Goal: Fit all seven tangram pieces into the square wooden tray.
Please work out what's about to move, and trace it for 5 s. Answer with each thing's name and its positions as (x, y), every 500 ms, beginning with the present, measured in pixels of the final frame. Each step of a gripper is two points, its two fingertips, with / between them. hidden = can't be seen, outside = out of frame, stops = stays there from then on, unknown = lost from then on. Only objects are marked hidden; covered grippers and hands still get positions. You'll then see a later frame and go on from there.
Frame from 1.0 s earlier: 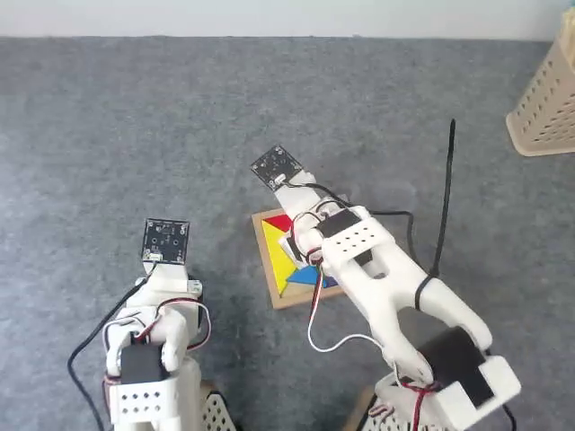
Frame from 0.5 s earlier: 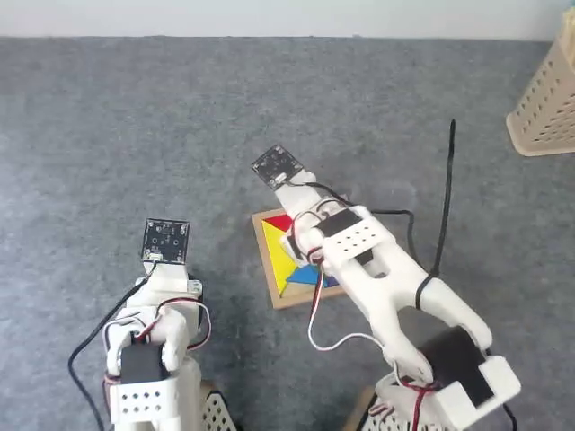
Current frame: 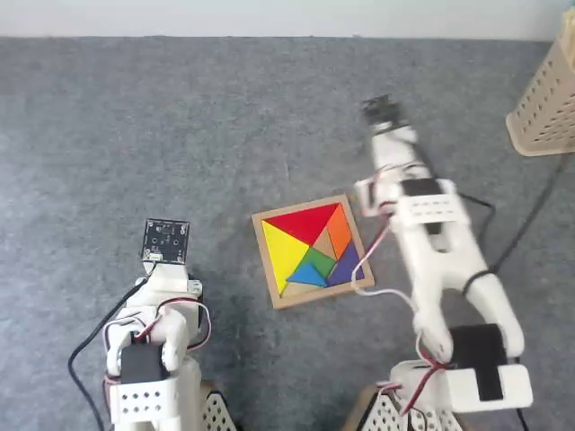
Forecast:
right gripper: (377, 205)/(386, 202) (347, 217)/(356, 213) (315, 262)/(322, 256) (304, 277)/(311, 271) (299, 282)/(305, 276) (308, 287)/(315, 281) (340, 290)/(348, 285) (373, 293)/(381, 289) (392, 294)/(401, 291) stops

